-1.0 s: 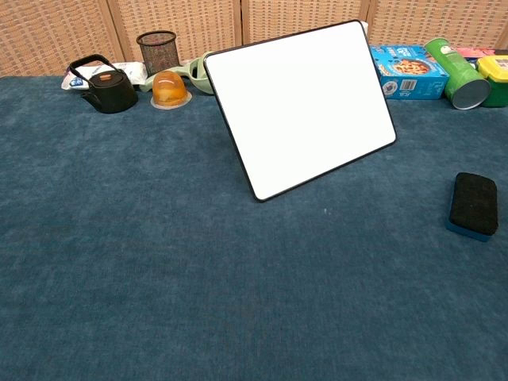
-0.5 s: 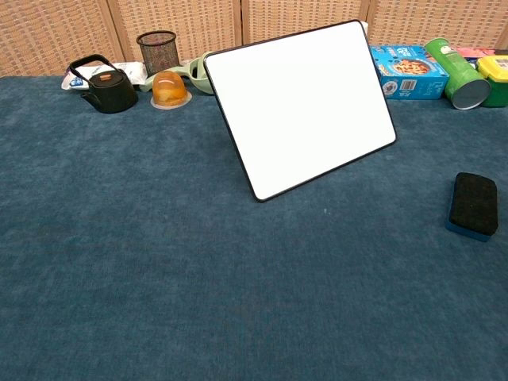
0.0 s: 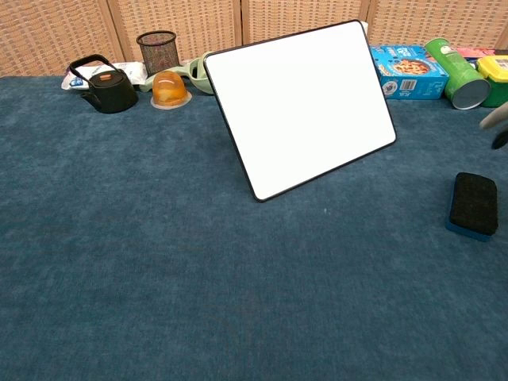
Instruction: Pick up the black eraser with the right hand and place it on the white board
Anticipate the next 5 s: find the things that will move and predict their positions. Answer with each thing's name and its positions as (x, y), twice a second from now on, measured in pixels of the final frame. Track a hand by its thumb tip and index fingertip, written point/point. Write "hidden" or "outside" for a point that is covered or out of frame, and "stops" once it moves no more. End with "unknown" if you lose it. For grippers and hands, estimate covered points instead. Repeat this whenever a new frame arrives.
black eraser with blue base: (472, 206) (472, 206) (469, 207) (450, 187) (433, 127) (403, 89) (356, 80) (332, 93) (325, 97) stops
right robot hand: (506, 171)/(493, 148) (506, 200)/(435, 183) (491, 212)/(447, 196) (467, 197)/(438, 176) (445, 141)/(429, 111) (403, 103)/(402, 71) (351, 92)/(358, 63) (326, 102)/(335, 76) (320, 101)/(337, 34) (360, 79)/(385, 12) (415, 62)/(448, 0)

